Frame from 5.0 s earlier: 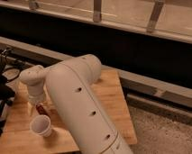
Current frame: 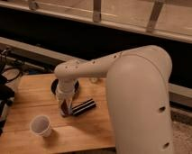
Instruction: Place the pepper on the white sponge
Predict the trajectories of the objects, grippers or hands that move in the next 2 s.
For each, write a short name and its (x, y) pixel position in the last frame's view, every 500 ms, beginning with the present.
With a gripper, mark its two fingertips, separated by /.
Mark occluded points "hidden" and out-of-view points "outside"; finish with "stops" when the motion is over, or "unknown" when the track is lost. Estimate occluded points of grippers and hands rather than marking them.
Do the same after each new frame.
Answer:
robot's right gripper: (62, 107)/(63, 106) (63, 108)/(64, 108) (63, 109)/(64, 109) (62, 110)/(66, 109) (49, 111)/(65, 107)

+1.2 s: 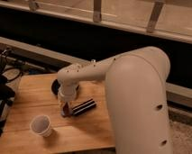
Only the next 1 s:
red pepper: (67, 109) (64, 110) (62, 110)
robot's right gripper: (63, 109)/(65, 109) (57, 111)/(66, 108) (49, 111)/(69, 106)

